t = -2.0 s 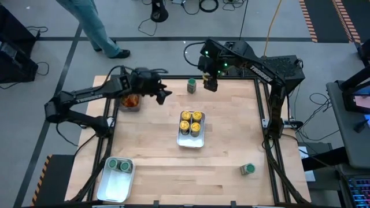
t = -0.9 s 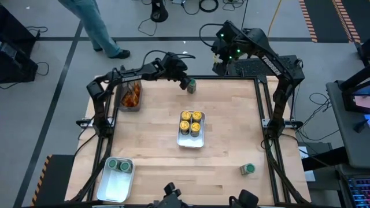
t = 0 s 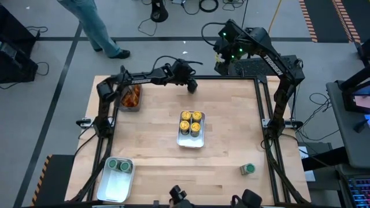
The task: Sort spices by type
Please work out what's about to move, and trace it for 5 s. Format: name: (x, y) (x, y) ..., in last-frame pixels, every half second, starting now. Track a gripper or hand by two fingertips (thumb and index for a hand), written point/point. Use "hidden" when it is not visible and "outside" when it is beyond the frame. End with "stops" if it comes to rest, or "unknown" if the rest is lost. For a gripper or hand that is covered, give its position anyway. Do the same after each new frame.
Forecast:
green-lidded spice jar: (191, 86) (191, 86) (191, 86) (191, 86) (191, 86) (191, 86) (191, 85) (181, 86) (153, 112) (130, 154) (109, 172)
robot's left gripper: (190, 78)/(196, 83) (189, 81)/(194, 87) (191, 78)/(197, 85) (191, 81)/(196, 87) (192, 80)/(197, 85) (192, 81)/(196, 85) (192, 79)/(196, 85) (182, 75)/(184, 82) (152, 100)/(153, 107) (135, 146)/(133, 154) (112, 168)/(108, 178)
robot's right gripper: (216, 68)/(221, 59) (216, 69)/(222, 61) (215, 71)/(220, 62) (214, 72)/(219, 63) (214, 72)/(219, 63) (214, 72)/(219, 63) (214, 72)/(219, 63) (215, 72)/(219, 63) (210, 75)/(214, 65) (197, 100)/(201, 90) (181, 124)/(188, 114)

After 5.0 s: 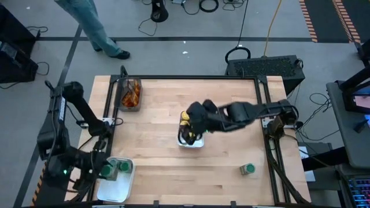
green-lidded spice jar: (109, 172) (114, 179) (120, 180) (121, 179) (122, 179) stops
hand on the left: outside outside (71, 6)/(68, 9) (73, 10)/(71, 14) (76, 14)/(73, 19) (79, 18)/(76, 24) (50, 12)/(47, 18) outside (115, 40)/(114, 46) (141, 34)/(138, 39) (127, 36)/(125, 42)
hand on the right: outside outside outside outside outside (113, 5)/(116, 8) (123, 2)/(126, 4) outside outside outside outside
robot's left gripper: (112, 168)/(108, 178) (117, 175)/(113, 185) (123, 177)/(120, 186) (127, 173)/(125, 182) (128, 173)/(125, 182) (127, 174)/(124, 184) (127, 172)/(123, 185) (127, 171)/(123, 184) (130, 168)/(126, 183) (136, 155)/(135, 170) (139, 149)/(137, 165)
robot's right gripper: (181, 124)/(188, 114) (182, 132)/(190, 122) (186, 132)/(194, 122) (189, 133)/(197, 122) (191, 133)/(198, 122) (191, 132)/(199, 122) (191, 132)/(199, 122) (191, 133)/(199, 122) (191, 133)/(199, 122) (194, 143)/(200, 131) (216, 160)/(222, 149)

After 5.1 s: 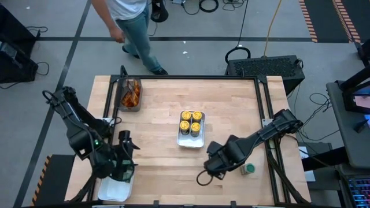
hand on the left: (124, 37)/(122, 43) (113, 25)/(111, 30) (83, 29)/(82, 34) (51, 33)/(50, 38) outside outside outside outside outside outside outside
hand on the right: outside outside outside (84, 14)/(87, 18) (60, 33)/(64, 38) (39, 53)/(44, 59) (23, 69)/(28, 75) outside outside (6, 142)/(8, 146) (16, 142)/(12, 148)
robot's left gripper: (140, 149)/(138, 165) (146, 146)/(143, 161) (148, 145)/(144, 159) (149, 142)/(146, 157) (150, 141)/(147, 156) (151, 143)/(148, 157) (152, 143)/(149, 158) (153, 144)/(150, 159) (153, 145)/(150, 160) stops
robot's right gripper: (220, 163)/(226, 152) (231, 172)/(239, 160) (245, 169)/(256, 160) (244, 172)/(254, 163) (244, 173)/(255, 164) (245, 174)/(256, 165) (245, 176)/(256, 168) (241, 176)/(252, 168) (240, 177)/(251, 169) (239, 177)/(250, 170) (230, 176)/(241, 170)

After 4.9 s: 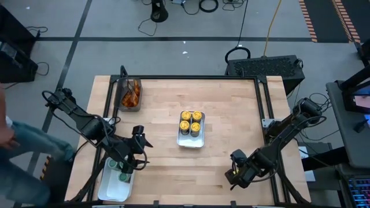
green-lidded spice jar: hidden hidden (238, 174) (238, 174) (238, 174) (238, 174) (238, 174) (235, 173) (224, 171) (211, 169) (209, 170)
robot's left gripper: (153, 147)/(150, 162) (154, 148)/(151, 163) (154, 148)/(151, 163) (154, 148)/(151, 163) (163, 149)/(159, 164) (174, 146)/(170, 161) (176, 144)/(172, 158) (178, 142)/(175, 156) (186, 150)/(183, 164) (186, 151)/(183, 165) (194, 158)/(191, 172)
robot's right gripper: (231, 177)/(242, 170) (229, 174)/(239, 167) (224, 169)/(234, 161) (219, 161)/(228, 152) (223, 162)/(231, 150) (254, 172)/(260, 161) (253, 179)/(255, 173) (245, 178)/(245, 178) (228, 172)/(228, 172) (215, 168)/(215, 168) (224, 163)/(224, 163)

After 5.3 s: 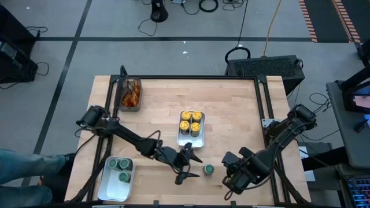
green-lidded spice jar: (209, 170) (209, 170) (209, 170) (209, 170) (209, 170) (207, 169) (205, 169) (190, 163) (145, 162) (117, 169) (110, 175)
robot's left gripper: (203, 163)/(200, 176) (211, 163)/(209, 177) (212, 161)/(210, 175) (214, 165)/(212, 178) (213, 165)/(211, 178) (213, 164)/(211, 177) (213, 166)/(212, 175) (200, 162)/(196, 173) (147, 152)/(143, 163) (120, 164)/(115, 175) (115, 173)/(110, 184)
robot's right gripper: (229, 167)/(229, 167) (235, 174)/(235, 174) (237, 172)/(237, 172) (237, 171)/(237, 171) (237, 172)/(237, 172) (237, 172)/(237, 172) (237, 172)/(237, 172) (236, 171)/(236, 171) (230, 172)/(230, 172) (220, 170)/(220, 170) (211, 166)/(211, 166)

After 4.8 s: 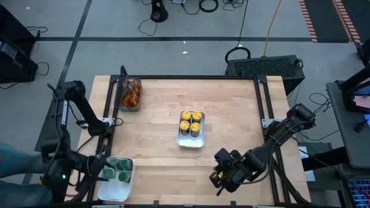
green-lidded spice jar: (110, 173) (110, 178) (112, 179) (115, 179) (115, 179) (114, 180) (113, 182) (112, 183) stops
robot's left gripper: (115, 169)/(110, 180) (114, 174)/(109, 185) (115, 176)/(110, 186) (117, 176)/(112, 186) (117, 175)/(113, 185) (118, 176)/(113, 186) (118, 175)/(113, 187) (115, 178)/(109, 191) (110, 182)/(106, 194) (118, 181)/(114, 193) (109, 173)/(107, 185)

